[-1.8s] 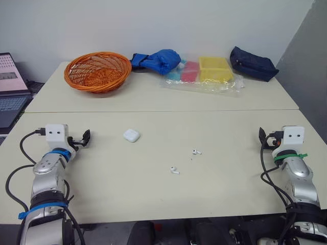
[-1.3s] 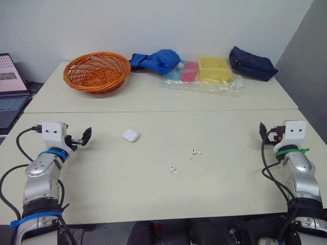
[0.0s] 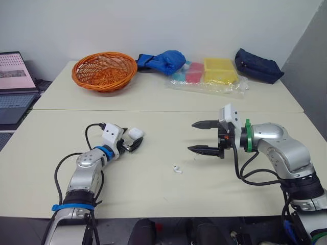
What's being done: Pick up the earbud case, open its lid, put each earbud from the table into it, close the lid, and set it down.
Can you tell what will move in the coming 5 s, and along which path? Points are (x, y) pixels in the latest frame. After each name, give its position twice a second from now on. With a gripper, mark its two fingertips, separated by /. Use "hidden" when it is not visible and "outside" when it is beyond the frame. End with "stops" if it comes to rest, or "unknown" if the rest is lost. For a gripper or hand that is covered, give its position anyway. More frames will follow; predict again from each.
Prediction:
white earbud case: (136, 134) (150, 122) (163, 110) (173, 104) (175, 107) (176, 107) (182, 108) (180, 117) (175, 121) stops
left gripper: (128, 128)/(143, 137) (145, 114)/(155, 128) (162, 101)/(167, 119) (174, 94)/(175, 115) (177, 96)/(176, 117) (177, 95)/(178, 119) (174, 96)/(174, 123) (172, 106)/(169, 125) (173, 111)/(170, 125) (173, 114)/(171, 125) (173, 116)/(171, 125)
right gripper: (188, 148)/(192, 126) (183, 136)/(189, 119) (179, 125)/(187, 112) (173, 118)/(182, 108) (167, 116)/(175, 108) (169, 113)/(175, 108) (175, 114)/(181, 108) (175, 122)/(181, 114) (170, 126)/(176, 118) stops

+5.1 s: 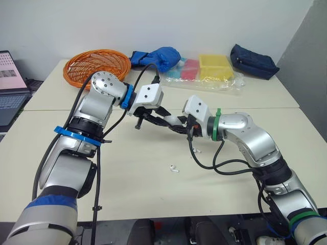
white earbud case: (173, 122) (173, 117) (174, 113) (175, 115) (175, 106) (165, 103) (157, 105) (156, 104) (156, 102) (160, 104) (162, 108)
white earbud: (174, 168) (174, 168) (174, 168) (174, 168) (175, 168) (174, 168) (174, 168) (173, 167) (177, 167) (239, 173) (268, 172)
left gripper: (173, 117)/(171, 126) (171, 113)/(172, 120) (169, 110)/(174, 116) (170, 112)/(175, 119) (171, 105)/(176, 112) (162, 104)/(167, 110) (154, 107)/(160, 112) (153, 106)/(160, 111) (153, 104)/(159, 109) (156, 105)/(163, 110) (158, 109)/(165, 114)
right gripper: (168, 128)/(174, 118) (171, 122)/(179, 105) (172, 117)/(183, 95) (174, 114)/(185, 93) (184, 111)/(195, 91) (184, 139)/(192, 119) (178, 161)/(183, 144) (171, 167)/(175, 155) (172, 170)/(173, 163) (235, 176)/(235, 170) (265, 176)/(264, 169)

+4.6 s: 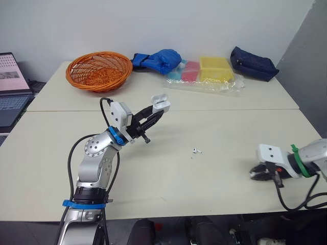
white earbud case: (160, 104) (162, 109) (163, 109) (165, 109) (165, 109) (165, 109) (165, 108) (166, 106) (171, 103) (176, 100) (177, 101)
white earbud: (254, 174) (271, 171) (275, 173) (278, 174) (278, 174) (278, 174) (260, 156) (215, 112) (181, 83) (174, 88) (175, 96)
left gripper: (157, 105)/(164, 111) (158, 110)/(165, 115) (159, 111)/(167, 116) (160, 111)/(168, 116) (160, 111)/(168, 116) (160, 111)/(168, 116) (161, 110)/(169, 115) (163, 108)/(170, 113) (168, 105)/(175, 109) (172, 102)/(180, 106) (173, 103)/(181, 107)
right gripper: (250, 178)/(250, 171) (269, 175)/(268, 168) (272, 178)/(270, 165) (274, 181)/(272, 162) (274, 180)/(273, 164) (274, 179)/(273, 167) (256, 161)/(257, 151) (211, 116)/(214, 109) (176, 85)/(181, 80) (169, 89)/(175, 85) (171, 97)/(176, 92)

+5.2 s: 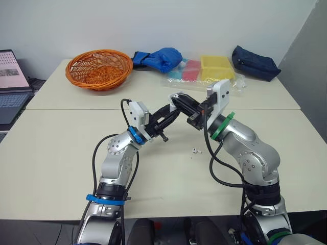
white earbud case: (177, 102) (176, 100) (176, 99) (173, 97) (171, 97) (170, 97) (172, 98) (174, 100) (174, 103) stops
white earbud: (175, 97) (175, 98) (174, 99) (171, 97) (169, 97) (168, 97) (170, 99) (172, 100) (172, 103) stops
white earbud: (197, 151) (197, 151) (197, 151) (196, 152) (196, 152) (196, 152) (211, 161) (226, 169) (265, 170) (276, 172) (277, 172)
left gripper: (174, 104)/(181, 109) (173, 103)/(181, 107) (172, 102)/(180, 106) (169, 100)/(177, 104) (167, 100)/(175, 104) (166, 100)/(174, 104) (168, 101)/(176, 105) (170, 102)/(178, 106) (171, 105)/(178, 110) stops
right gripper: (171, 99)/(177, 93) (169, 100)/(178, 93) (168, 101)/(178, 93) (185, 99)/(195, 86) (192, 148)/(198, 137) (191, 157)/(196, 145) (206, 165)/(210, 155) (222, 173)/(224, 166) (261, 173)/(262, 167) (271, 176)/(272, 164) (273, 178)/(274, 165)

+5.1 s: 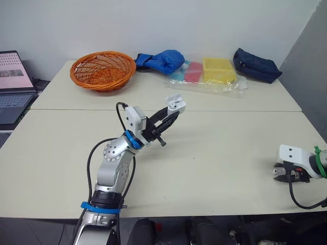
white earbud case: (176, 105) (176, 105) (175, 106) (177, 104) (179, 100) (179, 99) (179, 100) (179, 100) (180, 100) (183, 101) (187, 103)
white earbud: (174, 105) (173, 106) (173, 106) (174, 104) (176, 100) (176, 100) (176, 101) (176, 101) (177, 101) (180, 102) (184, 103)
white earbud: (277, 171) (276, 171) (275, 171) (225, 125) (195, 80) (189, 86) (185, 92) (184, 96) (185, 99) (188, 100) (192, 101)
left gripper: (172, 107)/(179, 112) (171, 107)/(179, 112) (171, 108)/(179, 113) (173, 106)/(180, 111) (174, 102)/(182, 107) (175, 102)/(183, 106) (175, 102)/(183, 107) (175, 102)/(183, 107) (176, 102)/(184, 107) (178, 103)/(186, 108) (182, 105)/(190, 110)
right gripper: (274, 179)/(274, 165) (273, 177)/(273, 166) (272, 175)/(272, 167) (221, 128)/(225, 122) (190, 82)/(196, 77) (184, 87)/(190, 83) (181, 93)/(187, 89) (179, 96)/(188, 89) (193, 93)/(202, 85) (202, 91)/(207, 87) (188, 91)/(193, 88)

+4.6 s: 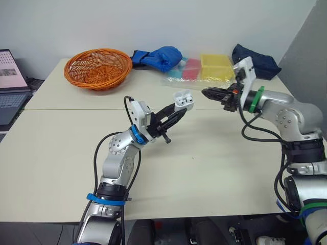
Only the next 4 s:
white earbud case: (184, 101) (188, 103) (189, 104) (186, 105) (184, 106) (184, 110) (179, 125) (175, 140) (172, 150)
left gripper: (179, 103)/(187, 108) (183, 105)/(191, 111) (182, 104)/(191, 109) (180, 104)/(189, 110) (179, 105)/(187, 110) (179, 109)/(187, 113) (176, 124)/(184, 125) (174, 139)/(181, 136) (173, 149)/(179, 143)
right gripper: (201, 91)/(205, 89) (185, 91)/(190, 88) (189, 92)/(193, 89) (186, 96)/(190, 92) (185, 98)/(188, 95) (188, 104)/(191, 99) (194, 124)/(198, 112) (200, 145)/(204, 125) (203, 157)/(207, 132)

